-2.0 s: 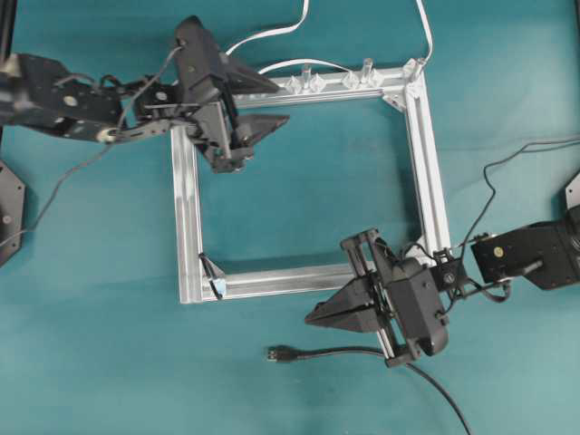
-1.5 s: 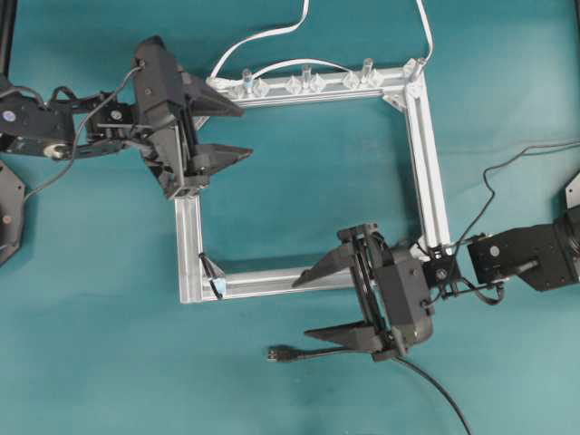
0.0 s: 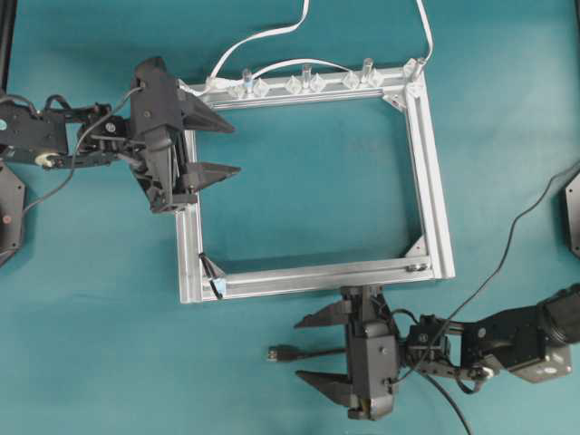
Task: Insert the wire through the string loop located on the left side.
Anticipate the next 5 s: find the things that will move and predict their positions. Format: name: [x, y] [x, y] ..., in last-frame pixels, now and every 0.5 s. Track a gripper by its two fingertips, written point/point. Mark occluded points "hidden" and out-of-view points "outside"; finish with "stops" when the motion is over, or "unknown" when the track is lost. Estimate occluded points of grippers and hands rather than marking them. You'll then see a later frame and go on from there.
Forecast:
black USB cable: [376, 354] [376, 354] [376, 354] [375, 360] [373, 368] [381, 363] [399, 351] [399, 345] [403, 334] [402, 311] [402, 297]
robot's left gripper: [231, 125]/[239, 175] [229, 131]/[236, 182] [230, 139]/[236, 189] [230, 142]/[235, 191] [230, 144]/[235, 193] [231, 145]/[235, 194] [231, 147]/[235, 196] [232, 150]/[235, 200] stops
robot's right gripper: [297, 381]/[297, 324] [300, 382]/[300, 327] [301, 381]/[300, 330] [305, 365]/[306, 351] [306, 366]/[306, 357] [310, 361]/[311, 352] [314, 352]/[314, 343] [312, 347]/[312, 337] [309, 331]/[310, 321] [304, 301]/[305, 291] [301, 286]/[301, 277]

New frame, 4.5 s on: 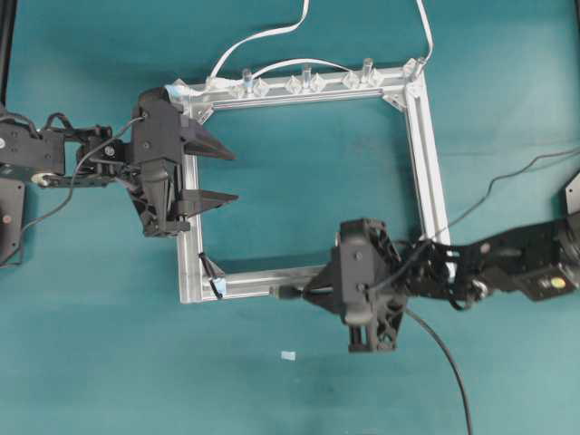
black USB cable: [401, 310] [402, 296] [401, 294] [400, 293] [399, 293] [395, 292] [382, 292] [366, 293] [351, 294] [341, 292] [335, 290]
robot's left gripper: [232, 153]/[235, 203] [230, 154]/[233, 203] [229, 154]/[232, 204] [228, 154]/[232, 204] [229, 154]/[232, 204] [210, 155]/[213, 205] [188, 155]/[190, 206] [170, 168]/[169, 220] [148, 170]/[146, 222] [125, 172]/[121, 224] [120, 173]/[117, 225]
robot's right gripper: [304, 299]/[304, 290] [301, 286]/[301, 277] [298, 283]/[298, 274] [297, 283]/[297, 273] [297, 282]/[297, 273] [294, 281]/[294, 272] [273, 283]/[273, 274] [253, 281]/[253, 271] [232, 284]/[232, 275] [218, 282]/[218, 273] [212, 288]/[212, 279]

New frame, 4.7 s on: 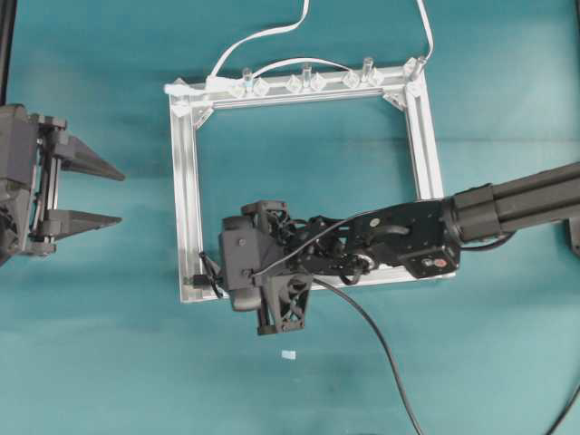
robot's left gripper: [121, 173]/[117, 225] [120, 173]/[116, 225] [120, 196]/[112, 249] [113, 232]/[99, 284] [136, 238]/[123, 290] [182, 246]/[170, 306] [200, 251]/[190, 312] [201, 253]/[191, 311] [200, 274]/[197, 293] [201, 274]/[197, 293] [205, 275]/[202, 294]
robot's right gripper: [215, 285]/[215, 276] [212, 287]/[211, 278] [212, 287]/[212, 278] [211, 287]/[211, 277] [212, 287]/[211, 278] [211, 286]/[211, 277] [211, 286]/[211, 277] [211, 286]/[211, 277] [211, 285]/[211, 276] [211, 286]/[211, 277] [215, 299]/[213, 269]

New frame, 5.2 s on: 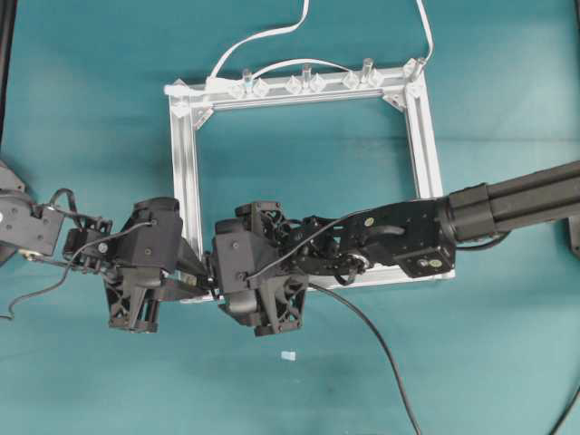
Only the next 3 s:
black USB cable: [333, 294] [333, 296] [330, 314] [332, 339] [326, 355] [324, 358] [323, 361]
robot's left gripper: [207, 276]/[204, 295] [205, 276]/[202, 294] [176, 277]/[173, 295] [133, 272]/[130, 291] [108, 266]/[105, 284] [111, 267]/[108, 286] [116, 249]/[106, 305]

